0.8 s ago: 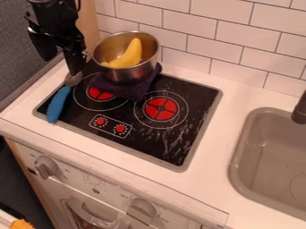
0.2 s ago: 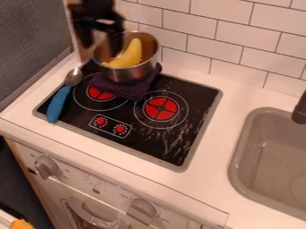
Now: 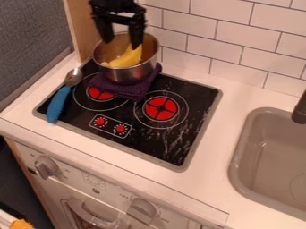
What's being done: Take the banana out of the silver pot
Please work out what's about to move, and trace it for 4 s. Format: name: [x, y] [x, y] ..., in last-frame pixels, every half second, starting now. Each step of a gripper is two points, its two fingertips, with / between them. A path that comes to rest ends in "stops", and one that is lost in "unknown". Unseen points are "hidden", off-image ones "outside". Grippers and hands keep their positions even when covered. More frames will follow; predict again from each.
yellow banana: [127, 56] [127, 56] [124, 58] [104, 67] [77, 91] [71, 117] [84, 125] [87, 123] [85, 120]
black robot gripper: [108, 42]/[136, 48] [114, 55]/[141, 63] [120, 59]/[135, 65] [101, 65]/[119, 74] [76, 88]/[95, 101] [70, 116]/[87, 129] [83, 124]/[99, 136] [84, 116]/[106, 127] [76, 102]/[105, 114]

